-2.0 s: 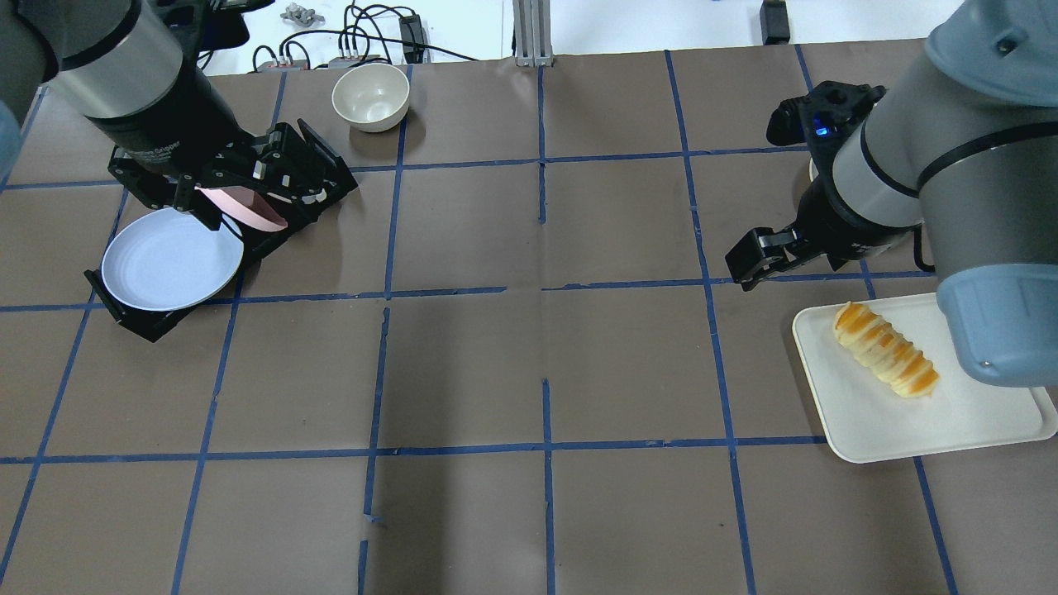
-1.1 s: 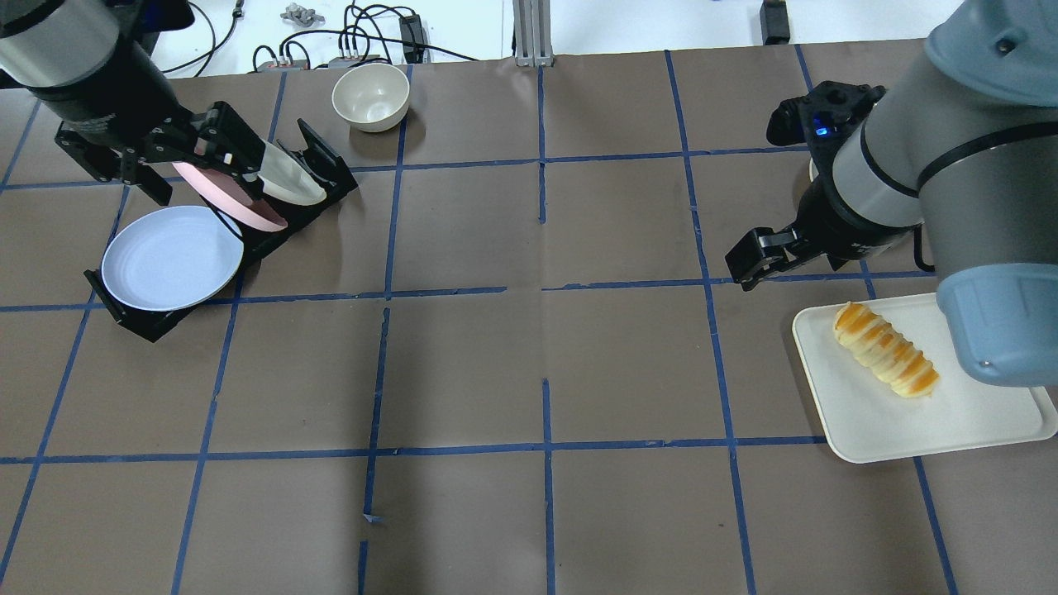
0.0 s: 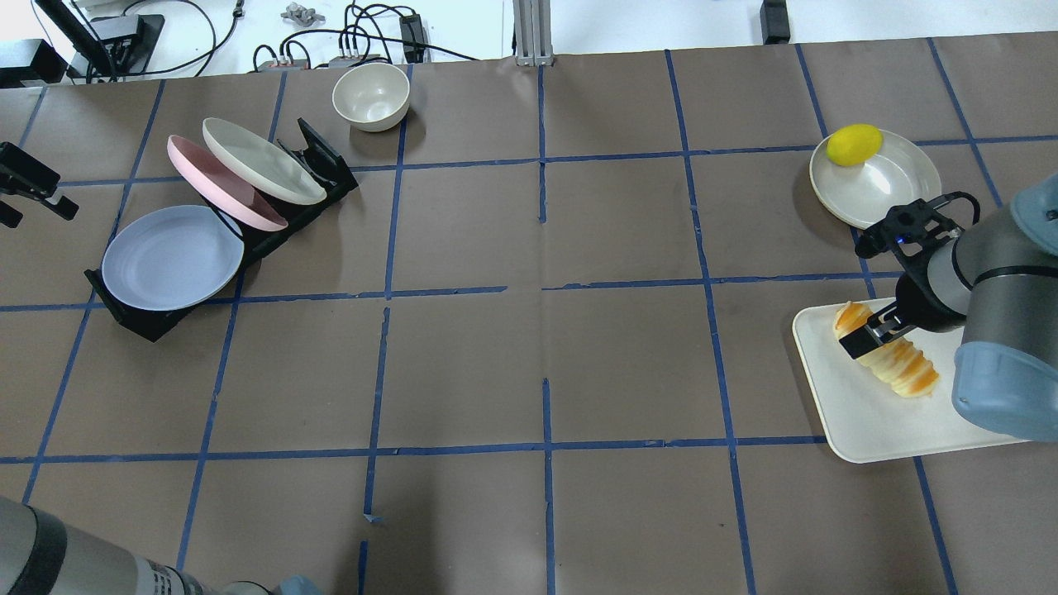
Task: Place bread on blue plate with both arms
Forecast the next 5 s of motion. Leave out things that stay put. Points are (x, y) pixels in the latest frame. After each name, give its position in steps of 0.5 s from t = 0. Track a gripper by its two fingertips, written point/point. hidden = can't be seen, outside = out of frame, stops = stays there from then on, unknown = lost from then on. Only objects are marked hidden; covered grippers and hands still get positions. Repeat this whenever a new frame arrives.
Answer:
blue plate: (172, 258) (172, 258) (172, 258) (172, 257) (169, 255) (158, 250) (136, 251) (93, 256) (100, 262) (225, 256) (369, 235)
golden bread roll: (886, 349) (886, 349) (886, 349) (890, 343) (889, 327) (859, 304) (797, 301) (751, 314) stops
robot's left gripper: (21, 223)/(73, 215) (66, 248)/(103, 234) (102, 265)/(135, 250) (121, 267)/(149, 254) (133, 260)/(141, 256) (120, 246)/(126, 244) (94, 246)/(100, 244) (45, 245)/(52, 244) (28, 244)/(35, 243) (178, 247)/(184, 246) (326, 223)/(331, 222)
robot's right gripper: (850, 344)/(906, 311) (859, 359)/(909, 328) (861, 366)/(907, 339) (873, 357)/(909, 338) (899, 327)/(907, 324) (881, 293)/(887, 291) (791, 294)/(798, 292) (744, 306)/(752, 305) stops

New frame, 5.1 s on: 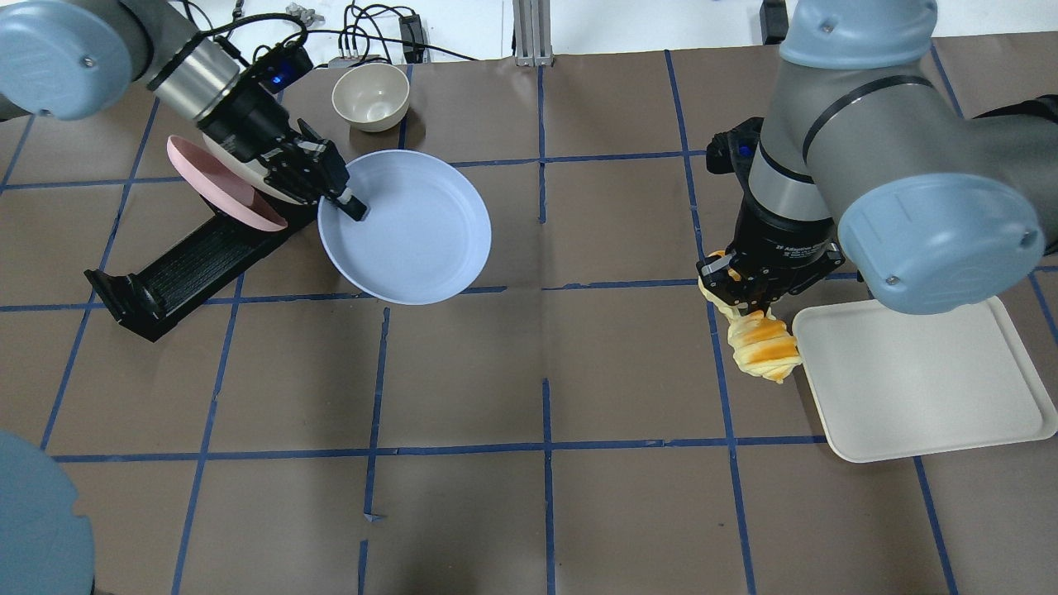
blue plate: (405, 226) (493, 221) (521, 243) (533, 251) (546, 261) (555, 274) stops
golden bread roll: (751, 321) (751, 321) (751, 321) (751, 323) (750, 326) (736, 327) (658, 313) (580, 300) (544, 295) stops
robot's left gripper: (358, 217)/(364, 215) (449, 215)/(455, 213) (474, 242)/(480, 239) (488, 251)/(494, 248) (498, 263)/(505, 260) (484, 262)/(513, 246) (407, 243)/(460, 223) (298, 237)/(369, 228) (244, 215)/(326, 212) (238, 198)/(321, 196) (238, 195)/(321, 192)
robot's right gripper: (746, 314)/(754, 313) (745, 313)/(753, 312) (744, 314)/(754, 312) (744, 316)/(754, 314) (744, 320)/(755, 318) (737, 317)/(749, 315) (671, 265)/(682, 262) (574, 251)/(589, 246) (548, 269)/(573, 262) (547, 252)/(601, 234) (646, 209)/(714, 193)

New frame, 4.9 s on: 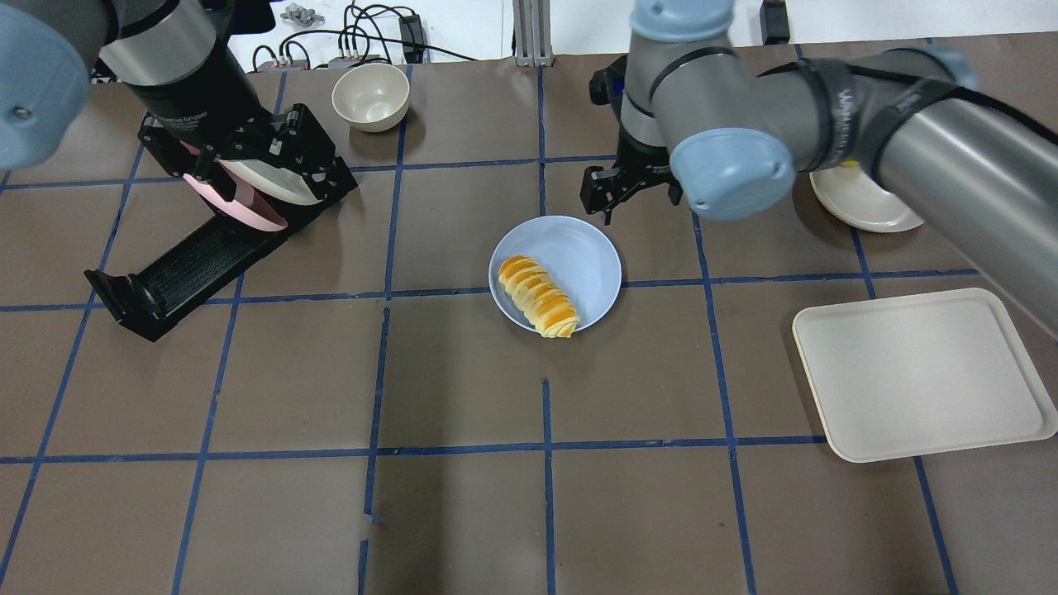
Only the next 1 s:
robot's right gripper: (608, 219)/(671, 202) (732, 211)/(814, 199) (742, 259)/(826, 250)

